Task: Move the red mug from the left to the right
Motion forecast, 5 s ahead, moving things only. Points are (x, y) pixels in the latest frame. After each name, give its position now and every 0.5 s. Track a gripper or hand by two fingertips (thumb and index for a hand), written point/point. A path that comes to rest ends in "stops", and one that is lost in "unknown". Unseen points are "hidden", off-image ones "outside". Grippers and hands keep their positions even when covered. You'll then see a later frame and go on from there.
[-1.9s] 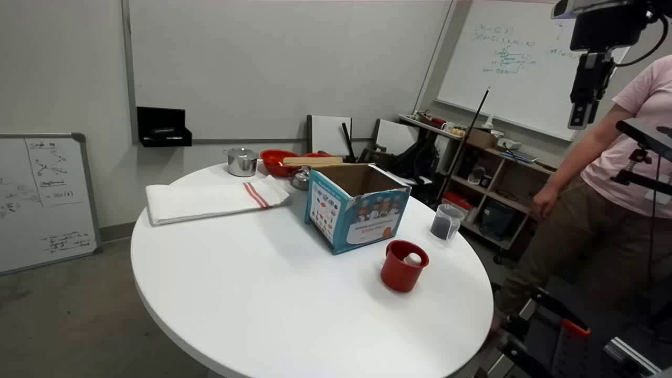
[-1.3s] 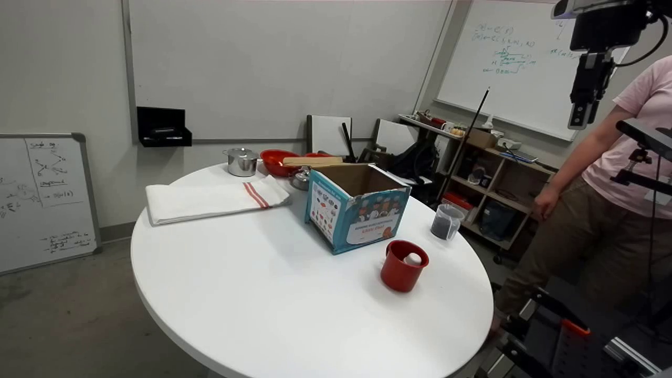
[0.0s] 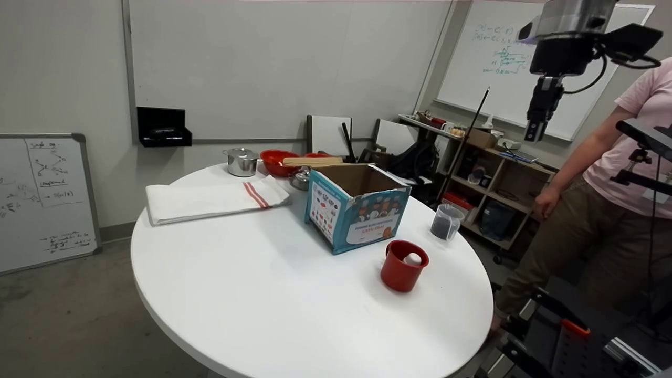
gripper: (536, 139)/(530, 143) (489, 161)/(479, 163) (465, 172)/(453, 176) (442, 187)/(430, 194) (440, 212)/(427, 220) (434, 218)/(419, 227) (420, 218)/(405, 225) (422, 219)/(404, 225) (428, 224)/(408, 230) (433, 225)/(412, 231) (423, 246)/(401, 253)

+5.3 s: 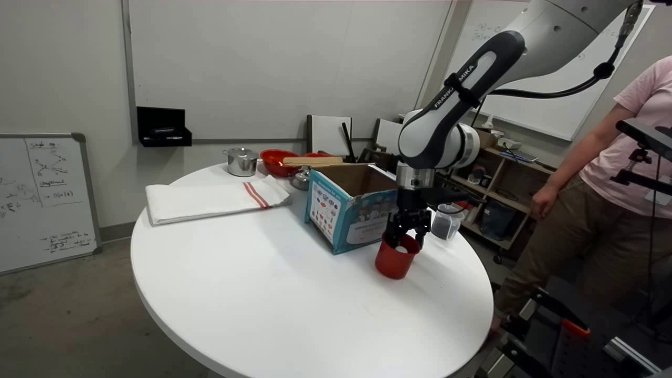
red mug: (397, 255) (394, 250) (390, 253) (393, 247) (400, 237) (415, 215) (428, 189) (441, 163) (454, 135) (453, 126) (435, 144)
hand on the left: (542, 217)/(534, 219) (542, 217)/(534, 219) (542, 217)/(534, 219) (542, 217)/(534, 220) (542, 219)/(534, 222) (537, 218)/(530, 220) (529, 214)/(521, 215) (520, 209)/(513, 210) (515, 206)/(507, 207) stops
hand on the right: outside outside outside outside (655, 259)/(663, 270) (655, 276)/(661, 285) (641, 270)/(647, 277) (627, 262)/(633, 268) (619, 258)/(627, 265) stops
gripper: (417, 250)/(396, 256) (405, 249)/(393, 252) (401, 256)/(399, 257) (404, 252)/(402, 252) (410, 242)/(409, 242) (424, 221)/(423, 222) (438, 193)/(437, 193) (449, 174)/(447, 174) (475, 147)/(473, 146) (462, 138)/(460, 137) (451, 157)/(448, 157)

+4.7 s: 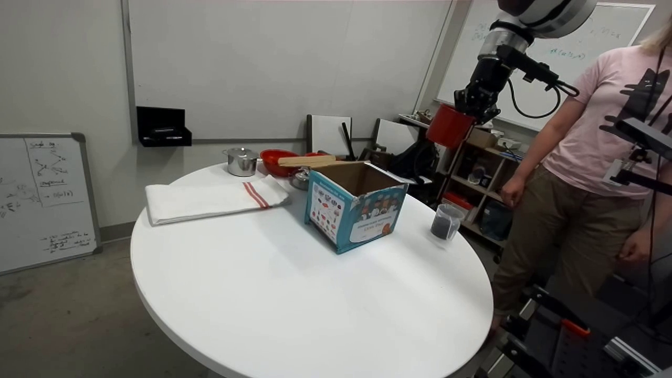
red mug: (449, 127) (429, 151) (420, 151) (427, 150) (423, 161) (414, 172) (408, 183) (401, 195) (394, 203) stops
hand on the left: (512, 206)/(505, 206) (512, 205)/(505, 206) (512, 206)/(505, 206) (513, 206)/(505, 206) (513, 206)/(506, 206) (514, 206)/(507, 207) (518, 210)/(510, 210) (521, 213)/(514, 214) (534, 218)/(527, 219) (568, 226)/(560, 227) (581, 230)/(573, 231)
hand on the right: (618, 257)/(626, 264) (617, 257)/(625, 263) (618, 256)/(626, 262) (621, 257)/(627, 263) (621, 258)/(628, 265) (622, 259)/(628, 265) (629, 260)/(636, 267) (636, 262)/(643, 269) (642, 264)/(649, 271) outside outside
gripper: (461, 140)/(459, 140) (442, 166)/(439, 165) (431, 165)/(429, 164) (438, 161)/(436, 160) (432, 173)/(430, 172) (424, 185)/(422, 184) (416, 197)/(414, 196) (409, 207)/(407, 206) (406, 212)/(404, 211) (407, 212)/(399, 208) (413, 210)/(394, 199)

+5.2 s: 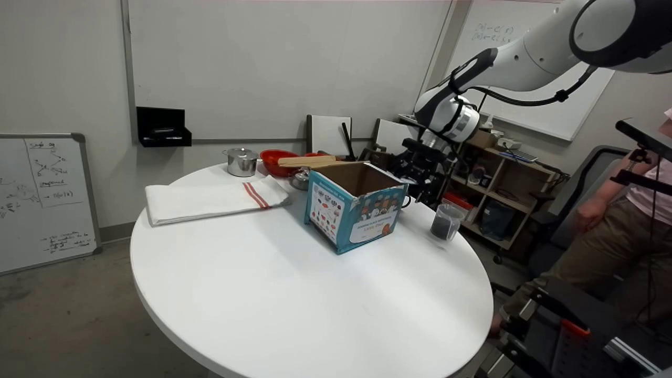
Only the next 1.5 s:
gripper: (416, 204)/(394, 192) (423, 185)/(400, 172) (445, 161)/(418, 149) (467, 134)/(436, 125)

